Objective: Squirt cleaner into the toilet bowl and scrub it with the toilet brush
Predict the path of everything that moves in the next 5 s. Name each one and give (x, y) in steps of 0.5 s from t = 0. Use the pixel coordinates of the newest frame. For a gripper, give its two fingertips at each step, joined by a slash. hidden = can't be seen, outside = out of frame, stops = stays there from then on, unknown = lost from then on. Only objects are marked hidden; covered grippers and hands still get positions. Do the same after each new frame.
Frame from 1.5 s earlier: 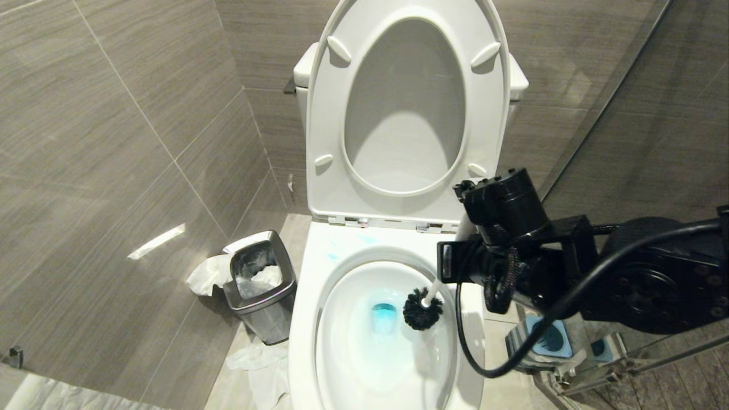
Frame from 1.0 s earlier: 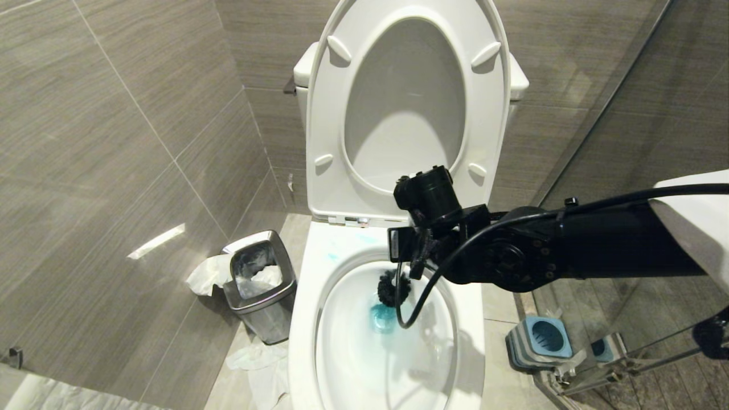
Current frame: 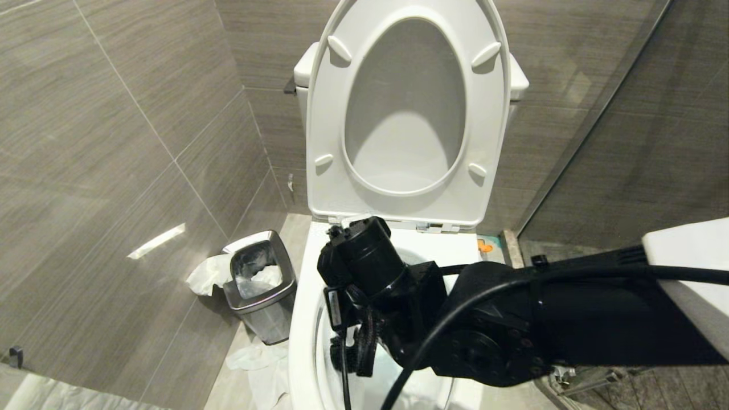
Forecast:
toilet brush with white handle and black bristles: (350, 307) (389, 304) (428, 301) (446, 292) (420, 272) (396, 279) (400, 267) (399, 266) (394, 275) (390, 282) (388, 279)
robot's right gripper: (350, 283)/(358, 280) (399, 334)/(408, 330) (446, 324)/(456, 321) (458, 253)/(468, 251) (421, 237)/(430, 236) (402, 253)/(409, 252) (396, 257)/(403, 257) (416, 218)/(424, 217) (409, 232)/(417, 232) (391, 263)/(398, 263) (388, 261)/(395, 260)

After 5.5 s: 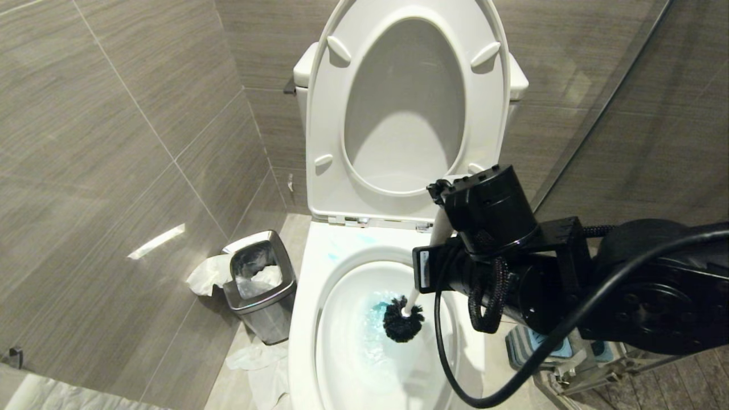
toilet brush with white handle and black bristles: (425, 277) (428, 285) (395, 289) (380, 273) (384, 264) (415, 267) (414, 271) (386, 275) (358, 280) (377, 254) (409, 255)
robot's right gripper: (426, 252)/(435, 251) (430, 263)/(439, 262) (397, 269)/(405, 268) (369, 247)/(376, 246) (386, 229)/(393, 229) (417, 229)/(425, 228) (432, 267)/(440, 266) (394, 290)/(402, 288) (360, 264)/(368, 263) (381, 232)/(389, 232) (412, 231)/(419, 231)

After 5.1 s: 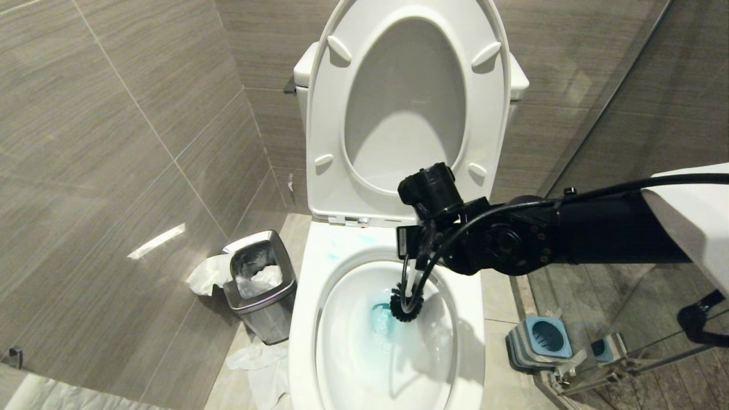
toilet brush with white handle and black bristles: (413, 255) (391, 261) (369, 268) (370, 261) (388, 259) (386, 276) (385, 285) (403, 252) (430, 221) (449, 199) (441, 216)
robot's right gripper: (416, 236)/(423, 235) (416, 281)/(424, 279) (369, 278)/(378, 277) (375, 242)/(383, 242) (394, 242)/(402, 241) (385, 266)/(392, 265) (386, 267)/(393, 266) (418, 214)/(427, 214) (457, 179)/(467, 179) (451, 183)/(461, 183) (443, 204)/(453, 203)

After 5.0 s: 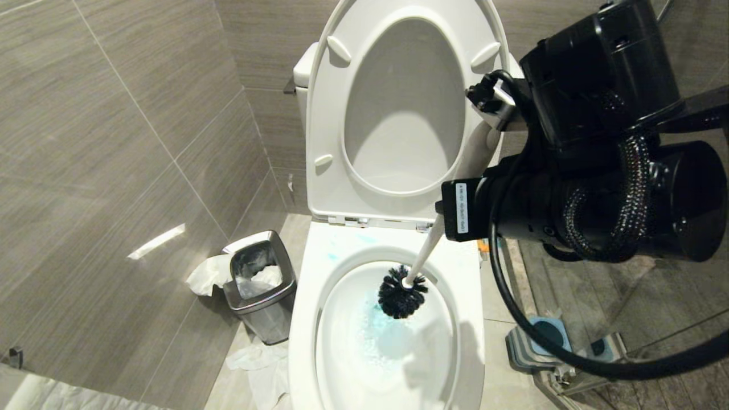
toilet brush with white handle and black bristles: (441, 216) (431, 233) (435, 226) (445, 214) (507, 174) (554, 180) (594, 204) (594, 252) (596, 281) (593, 294) (587, 302)
robot's right gripper: (443, 204)/(453, 203) (434, 221)/(444, 219) (432, 224)/(442, 222) (444, 198)/(455, 197) (502, 163)/(513, 163) (585, 155)/(597, 156) (617, 181)/(627, 182) (604, 237)/(613, 239) (615, 268)/(624, 270) (610, 278)/(618, 279) (603, 287)/(611, 289)

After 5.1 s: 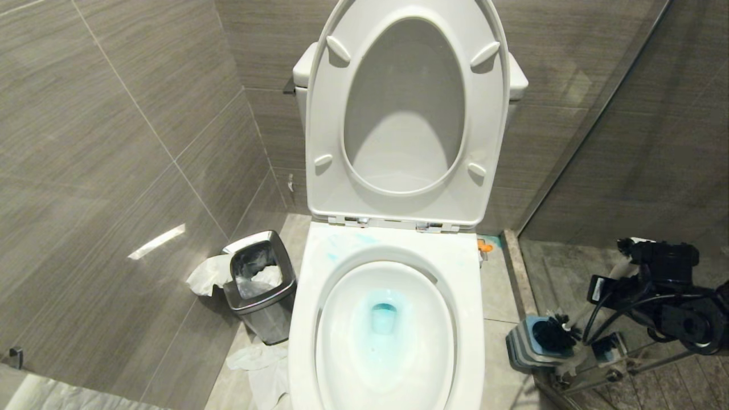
robot's right gripper: (601, 287)/(609, 289) (590, 298)/(598, 300) (584, 310)/(591, 312) (582, 311)/(589, 312) (572, 308)/(600, 314) (567, 290)/(609, 297) (582, 273)/(635, 279) (576, 204)/(632, 200) (590, 161)/(649, 155) (637, 144)/(657, 142) (712, 163)/(714, 163)

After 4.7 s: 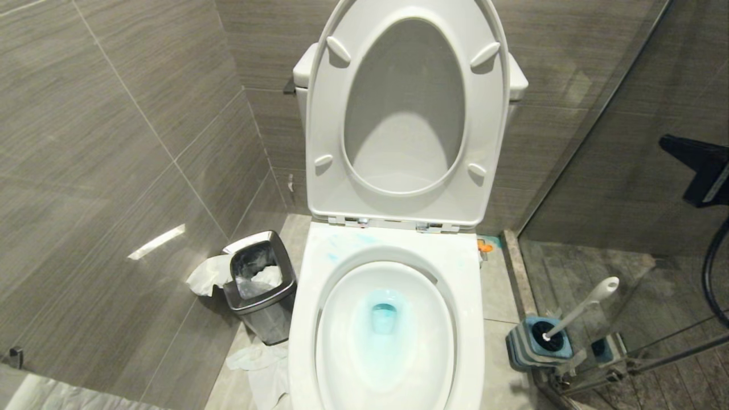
robot's right gripper: (663, 141)/(664, 141) outside outside outside outside outside outside stops

